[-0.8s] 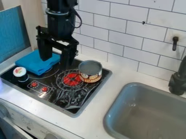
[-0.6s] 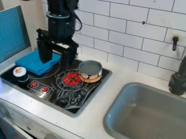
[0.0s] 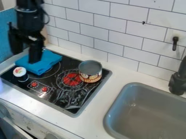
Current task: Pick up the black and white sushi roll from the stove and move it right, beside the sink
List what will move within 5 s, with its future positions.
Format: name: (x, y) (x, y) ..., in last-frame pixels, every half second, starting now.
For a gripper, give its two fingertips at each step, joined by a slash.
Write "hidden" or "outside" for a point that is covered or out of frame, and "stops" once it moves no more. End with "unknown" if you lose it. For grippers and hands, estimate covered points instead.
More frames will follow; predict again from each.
black and white sushi roll: (21, 75) (21, 75) (21, 75) (21, 75) (21, 73) (21, 69) (34, 74) (69, 90) (104, 106) (102, 106) (99, 106)
black robot gripper: (18, 53)/(33, 63) (7, 58)/(21, 67) (4, 62)/(16, 71) (10, 69)/(22, 76) (12, 73)/(22, 79) (13, 70)/(23, 76) (28, 75)/(37, 80) (62, 89)/(72, 97) (97, 104)/(107, 113) (95, 105)/(105, 114) (92, 105)/(103, 114)

